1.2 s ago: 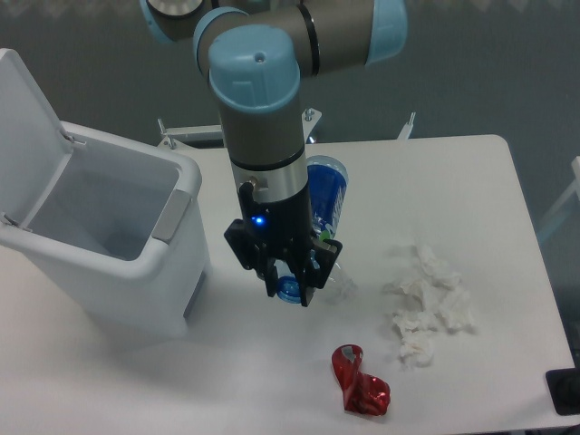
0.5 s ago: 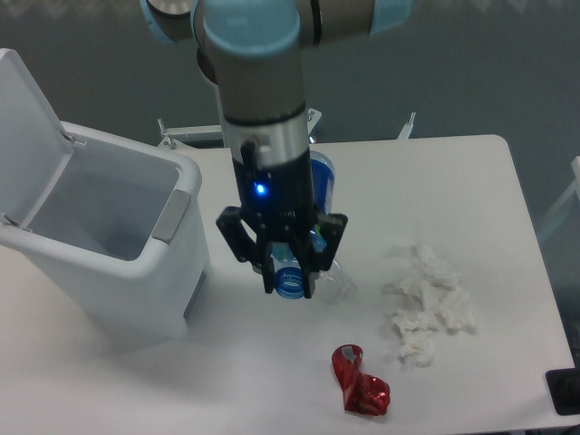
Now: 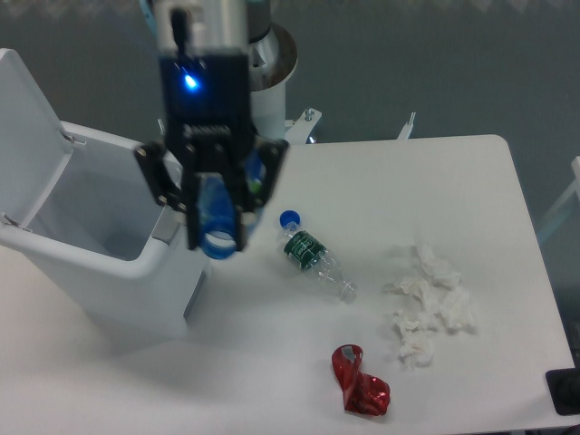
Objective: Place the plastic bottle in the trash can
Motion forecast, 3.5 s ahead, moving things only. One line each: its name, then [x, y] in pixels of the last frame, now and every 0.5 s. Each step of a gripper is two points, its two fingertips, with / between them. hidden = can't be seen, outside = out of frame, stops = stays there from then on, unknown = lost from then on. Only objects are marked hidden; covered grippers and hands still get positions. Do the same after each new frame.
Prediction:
blue plastic bottle: [230, 190] [129, 195] [91, 215] [80, 229] [84, 223] [107, 239] [124, 252] [132, 258]
gripper: [214, 244]/[214, 244] [84, 235]/[83, 235] [49, 272]/[45, 271] [42, 295]/[30, 290] [37, 290]/[4, 276] [53, 270]/outside [128, 247]/[50, 221] [373, 250]/[306, 237]

